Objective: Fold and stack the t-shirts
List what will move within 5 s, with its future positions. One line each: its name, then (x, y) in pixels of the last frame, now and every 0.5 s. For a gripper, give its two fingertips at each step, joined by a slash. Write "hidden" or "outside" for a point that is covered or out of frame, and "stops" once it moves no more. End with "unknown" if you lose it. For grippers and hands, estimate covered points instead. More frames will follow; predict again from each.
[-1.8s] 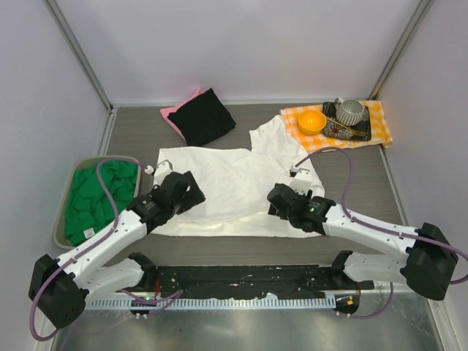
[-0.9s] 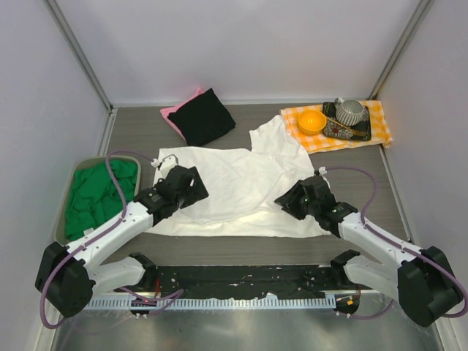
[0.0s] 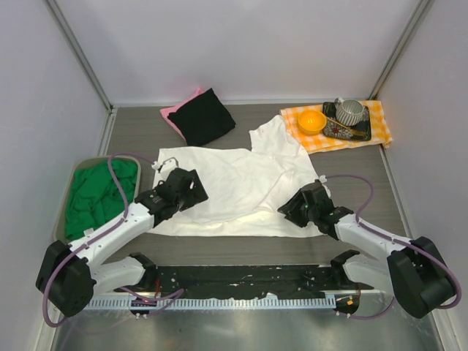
robot's left gripper: (183, 203)/(205, 193) (182, 203)/(204, 193) (183, 205)/(205, 194) (184, 205)/(205, 194) (182, 206)/(204, 195) (177, 208)/(199, 197) (175, 212)/(198, 202) (187, 215)/(206, 208) (170, 214)/(193, 206) (159, 210)/(177, 201) (160, 199)/(173, 192)
robot's right gripper: (280, 211)/(287, 217) (283, 209)/(287, 213) (285, 209)/(286, 210) (280, 195)/(280, 195) (257, 181)/(257, 181) (245, 169)/(265, 173) (252, 208)/(273, 209) (254, 217)/(274, 218) (253, 218)/(272, 219) stops

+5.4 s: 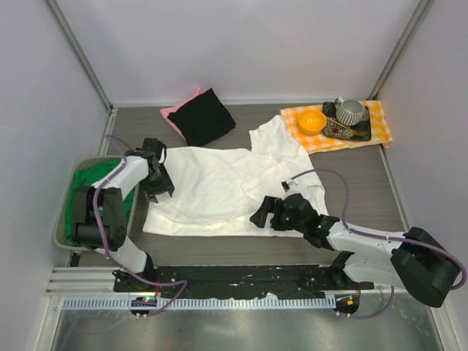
white t-shirt: (243, 187) (243, 187) (243, 187) (243, 187) (243, 187) (243, 188) (243, 189) (243, 190) (244, 201) (244, 209) (244, 209)
robot's left gripper: (159, 201)/(170, 196) (159, 205)/(166, 202) (160, 203)/(160, 203) (154, 198)/(154, 198) (139, 203)/(162, 191) (162, 213)/(184, 201) (175, 219)/(196, 208) (179, 223)/(200, 212) (181, 236)/(202, 224) (186, 224)/(209, 213) (176, 179)/(198, 168)
robot's right gripper: (252, 220)/(271, 221) (252, 220)/(271, 221) (251, 221)/(270, 221) (251, 221)/(270, 221) (255, 216)/(275, 217) (269, 194)/(292, 199) (276, 212)/(299, 218) (276, 213)/(298, 221) (279, 229)/(301, 237) (276, 211)/(300, 218) (289, 144)/(311, 154)

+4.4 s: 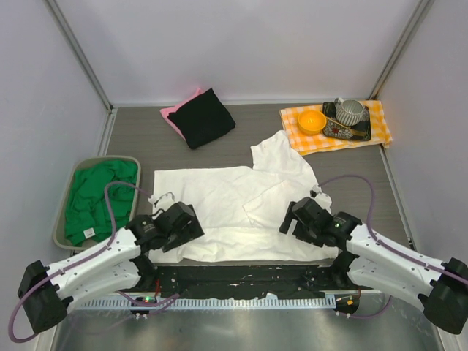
robot's left gripper: (180, 242)/(202, 231) (186, 185)/(210, 175) (173, 177)/(194, 165) (170, 174)/(192, 163) (166, 178)/(187, 167) (166, 182)/(187, 171) (165, 184)/(186, 173) (156, 184)/(176, 173) (155, 171)/(170, 164) (154, 175)/(165, 169) (158, 173)/(158, 173)
robot's right gripper: (281, 230)/(304, 239) (279, 160)/(303, 168) (283, 123)/(304, 130) (277, 126)/(295, 133) (277, 135)/(283, 138) (286, 138)/(286, 138) (279, 129)/(301, 132) (282, 141)/(304, 144) stops

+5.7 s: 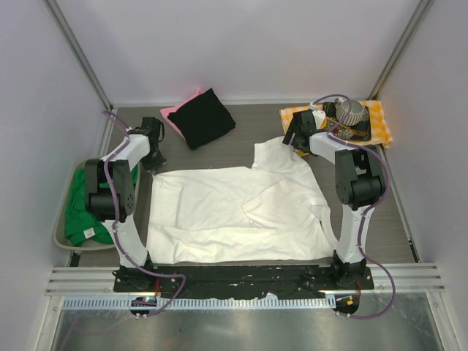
white t-shirt: (244, 210) (243, 210) (242, 210) (241, 211) (241, 211) (241, 211) (241, 210) (240, 208) (240, 219) (239, 223) (238, 224)
robot's left gripper: (156, 173)/(156, 173) (155, 174)/(155, 174) (152, 176)/(152, 176) (148, 179)/(148, 179) (148, 180)/(148, 180) (148, 180)/(148, 180) (147, 178)/(147, 178) (146, 181)/(146, 181) (152, 202)/(152, 202) (154, 205)/(154, 205) (151, 199)/(151, 199)
robot's right gripper: (290, 142)/(310, 149) (282, 138)/(300, 146) (279, 135)/(296, 144) (280, 127)/(297, 136) (280, 137)/(292, 144) (283, 140)/(286, 143) (286, 137)/(286, 137) (296, 125)/(296, 125) (300, 176)/(300, 176) (308, 205)/(308, 205) (318, 208)/(318, 208)

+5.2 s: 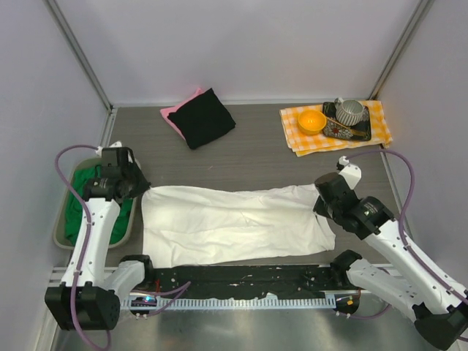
robot's left gripper: (148, 187)/(148, 187) (149, 191)/(149, 191) (147, 207)/(168, 193) (163, 198)/(180, 184) (163, 202)/(179, 189) stops
robot's right gripper: (319, 204)/(319, 204) (320, 206)/(320, 206) (311, 204)/(332, 211) (280, 191)/(291, 193) (275, 193)/(286, 194) (278, 199)/(289, 200) (285, 203)/(285, 203) (276, 222)/(277, 221) (270, 226)/(294, 222) (270, 204)/(292, 202) (270, 228)/(289, 224)

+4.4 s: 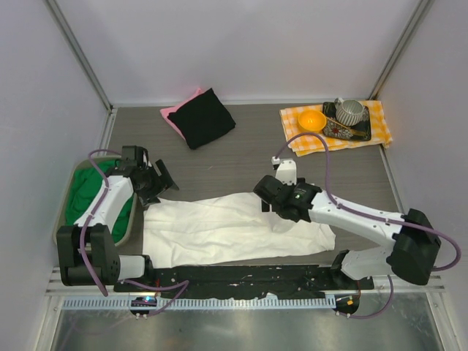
white t-shirt: (241, 227) (241, 227) (241, 227) (241, 227) (241, 227) (241, 228) (240, 229) (240, 231) (237, 226) (229, 208) (220, 191)
robot's right gripper: (271, 203)/(295, 202) (270, 218)/(290, 215) (278, 254)/(297, 249) (265, 231)/(285, 226) (270, 230)/(288, 224) (275, 230)/(275, 230) (277, 246)/(277, 246) (270, 214)/(296, 212) (272, 204)/(296, 209) (266, 187)/(288, 194) (227, 132)/(247, 138)

